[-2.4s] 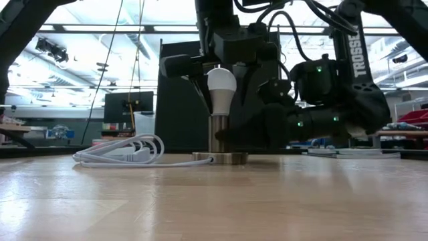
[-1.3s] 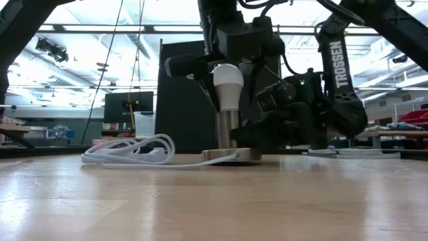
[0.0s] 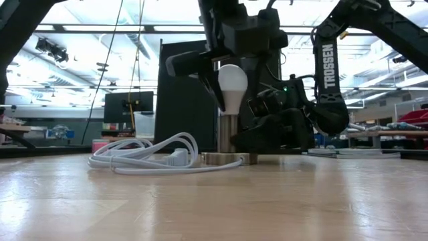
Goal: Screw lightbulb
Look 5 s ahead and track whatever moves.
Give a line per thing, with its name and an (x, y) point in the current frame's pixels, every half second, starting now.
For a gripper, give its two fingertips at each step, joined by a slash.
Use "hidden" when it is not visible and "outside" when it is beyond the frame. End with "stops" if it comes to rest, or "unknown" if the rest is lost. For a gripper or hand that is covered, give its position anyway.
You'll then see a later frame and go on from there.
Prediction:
robot's left gripper: (252, 96)/(223, 107) (244, 96)/(220, 108) (253, 87)/(233, 100) (245, 81)/(227, 93) (241, 88)/(232, 96) (234, 92)/(238, 96) (230, 95)/(240, 98) (232, 100)/(241, 108) (229, 98)/(237, 107) (228, 99)/(235, 107) (226, 102)/(231, 112)

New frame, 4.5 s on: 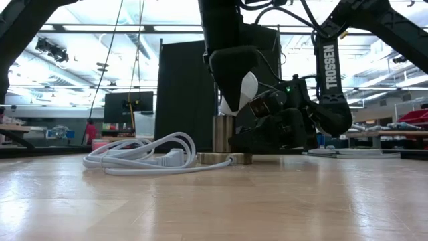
white light bulb: (237, 92) (237, 91) (257, 107) (306, 146) (326, 147) (329, 147) (324, 146) (326, 146) (338, 146) (337, 138) (334, 118)
metal lamp socket base: (224, 144) (222, 144) (220, 144) (217, 144) stops
robot's left gripper: (228, 99)/(235, 107) (226, 102)/(231, 112) (227, 99)/(231, 109) (219, 94)/(222, 106) (228, 76)/(231, 82) (263, 90)/(266, 96) (296, 115)/(288, 132) (308, 121)/(294, 145) (319, 128)/(313, 157) (326, 133)/(321, 159) (323, 139)/(320, 159)
robot's right gripper: (230, 140)/(218, 144) (230, 140)/(218, 144) (230, 139)/(218, 144) (228, 134)/(219, 142) (239, 106)/(232, 116) (272, 94)/(268, 105) (311, 103)/(308, 117) (353, 131)/(348, 144) (350, 156)/(348, 163) (335, 152)/(335, 161) (333, 148)/(332, 159)

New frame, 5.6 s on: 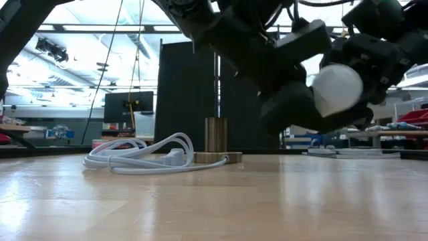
white light bulb: (331, 94) (323, 74) (310, 56) (296, 43) (269, 43) (256, 48) (248, 49) (247, 46) (247, 46) (243, 50) (232, 61)
robot's left gripper: (320, 111)/(325, 125) (310, 94)/(315, 103) (301, 72)/(308, 76) (292, 66)/(299, 69) (265, 66)/(272, 66) (259, 60)/(267, 58) (251, 66)/(259, 64) (251, 65)/(259, 61) (251, 65)/(259, 62) (251, 66)/(259, 62) (241, 77)/(249, 72)
robot's right gripper: (322, 118)/(322, 132) (318, 100)/(318, 114) (309, 91)/(309, 104) (309, 91)/(310, 104) (304, 92)/(306, 105) (292, 90)/(296, 103) (283, 100)/(289, 113) (281, 102)/(288, 115) (281, 101)/(287, 114) stops

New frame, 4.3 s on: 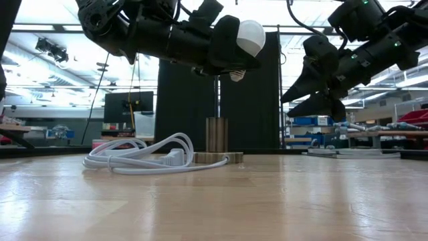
white light bulb: (247, 46) (236, 57) (226, 67) (223, 74) (223, 83) (224, 86) (224, 90) stops
robot's left gripper: (251, 65)/(259, 62) (251, 66)/(259, 62) (228, 79)/(235, 74) (232, 89)/(239, 85) (232, 97)/(238, 94) (234, 102)/(241, 100) (233, 110)/(240, 107) (232, 111)/(240, 108) (232, 117)/(241, 113) (233, 119)/(243, 115) (231, 127)/(240, 126)
robot's right gripper: (281, 101)/(287, 114) (281, 100)/(287, 114) (278, 93)/(283, 107) (272, 86)/(277, 101) (247, 90)/(252, 102) (241, 93)/(248, 103) (240, 95)/(247, 105) (239, 94)/(246, 103) (236, 106)/(242, 115) (238, 108)/(244, 116) (250, 104)/(251, 111)

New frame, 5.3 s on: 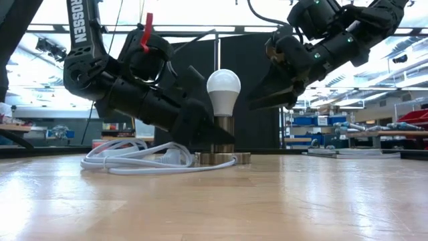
white light bulb: (223, 92) (225, 92) (225, 92) (225, 91) (225, 91) (225, 91) (223, 91) (227, 88) (230, 86) (225, 85) (220, 89)
coiled white power cord: (141, 159) (136, 158) (133, 158) (131, 159) (129, 159) (128, 159) (129, 159) (126, 159) (123, 159) stops
robot's left gripper: (228, 136)/(235, 138) (225, 155)/(232, 158) (228, 149)/(234, 151) (228, 149)/(234, 150) (229, 149)/(235, 150) (229, 149)/(235, 150) (229, 149)/(235, 150) (231, 149)/(236, 150) stops
robot's right gripper: (246, 99)/(248, 107) (246, 99)/(248, 107) (245, 94)/(246, 103) (234, 103)/(236, 111) (224, 102)/(226, 110) (223, 103)/(227, 110) (213, 111)/(217, 114) (224, 106)/(217, 111) (232, 96)/(220, 101) (230, 96)/(218, 101) (226, 104)/(216, 108)

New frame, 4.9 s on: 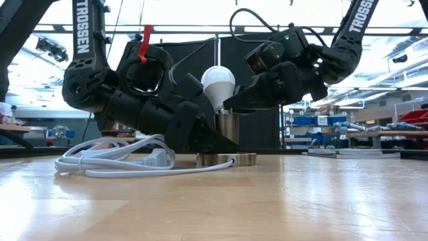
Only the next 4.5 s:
robot's right gripper: (224, 103)/(215, 107) (226, 100)/(215, 106) (222, 98)/(211, 101) (214, 99)/(204, 104) (220, 101)/(211, 105) (219, 105)/(212, 108) (212, 109)/(207, 112) (209, 113)/(210, 116) (209, 114)/(215, 116) (210, 114)/(218, 116)

